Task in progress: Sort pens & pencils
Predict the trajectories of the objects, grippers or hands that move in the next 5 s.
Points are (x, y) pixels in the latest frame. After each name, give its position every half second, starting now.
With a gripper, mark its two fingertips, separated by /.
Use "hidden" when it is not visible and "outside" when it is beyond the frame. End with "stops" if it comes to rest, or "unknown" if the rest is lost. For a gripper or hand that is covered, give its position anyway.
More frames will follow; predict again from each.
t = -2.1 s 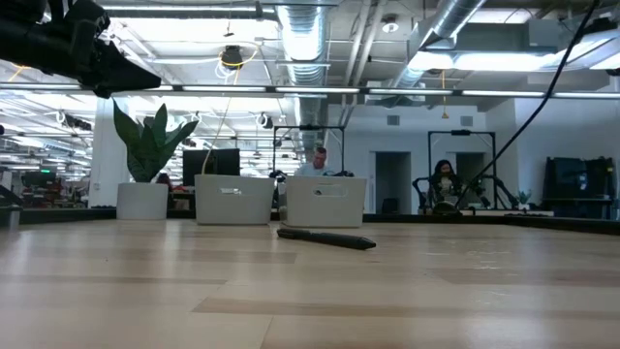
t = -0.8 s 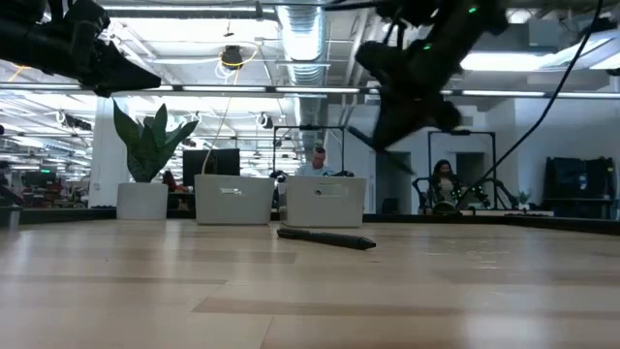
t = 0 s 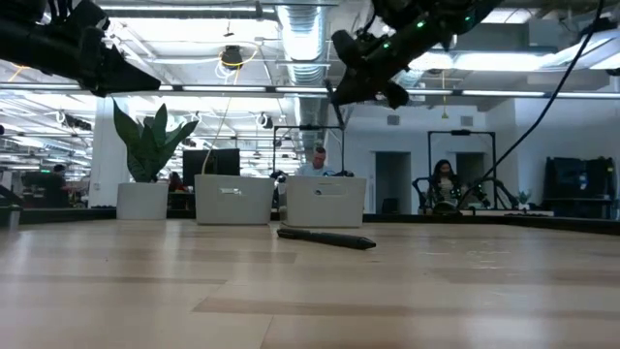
black pen: (335, 105) (316, 161) hidden hidden hidden hidden hidden hidden hidden hidden hidden
robot's right gripper: (331, 101)/(334, 103) (312, 157)/(314, 158) (321, 194)/(323, 195) (322, 198)/(324, 198) (320, 197)/(326, 198) (306, 161)/(312, 163) (291, 95)/(297, 100) (308, 83)/(313, 88) (315, 117)/(324, 119) (332, 184)/(346, 185) (308, 176)/(333, 184)

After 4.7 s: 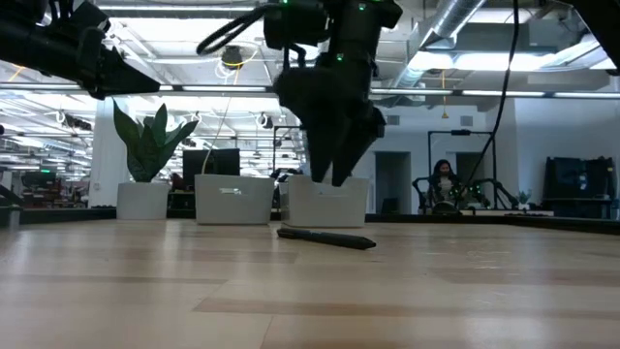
robot's right gripper: (318, 180)/(336, 185) (300, 172)/(327, 182) (294, 170)/(322, 182) (300, 190)/(329, 204) (304, 200)/(332, 215) (301, 228)/(329, 239) (301, 228)/(329, 239) (305, 230)/(334, 241) (311, 232)/(339, 241) (321, 236)/(338, 241) (331, 238)/(344, 242)

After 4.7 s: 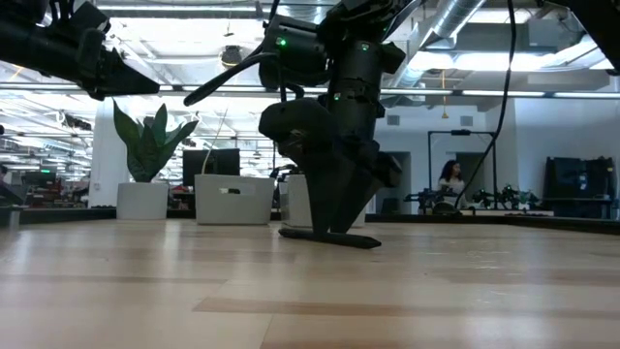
black pen: (330, 238) (336, 238) (341, 238) (347, 237) (351, 237) (349, 236) (346, 234) (338, 220) (308, 177) (303, 151) (322, 160)
robot's right gripper: (322, 236)/(337, 241) (334, 238)/(347, 242) (340, 240)/(353, 243) (354, 242)/(364, 243) (352, 242)/(360, 243) (347, 241)/(352, 241) (346, 241)/(350, 241) (339, 222)/(343, 223) (305, 175)/(309, 176) (304, 149)/(307, 150) (324, 159)/(327, 160)

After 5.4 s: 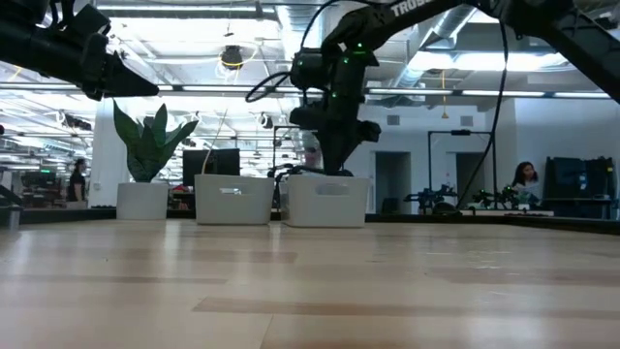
robot's left gripper: (158, 95)/(159, 94) (158, 95)/(159, 94) (158, 95)/(159, 94) (158, 95)/(159, 94) (158, 95)/(159, 94) (158, 95)/(159, 94) (158, 93)/(159, 92) (160, 87)/(161, 86) (160, 88)/(160, 87) (158, 94)/(159, 93) (167, 111)/(168, 110)
robot's right gripper: (328, 174)/(331, 175) (344, 202)/(347, 202) (344, 204)/(347, 204) (341, 204)/(347, 204) (336, 192)/(345, 192) (303, 96)/(311, 100) (374, 7)/(379, 12) (413, 23)/(416, 30) (444, 64)/(445, 71) (473, 54)/(473, 63) (477, 67)/(476, 76)

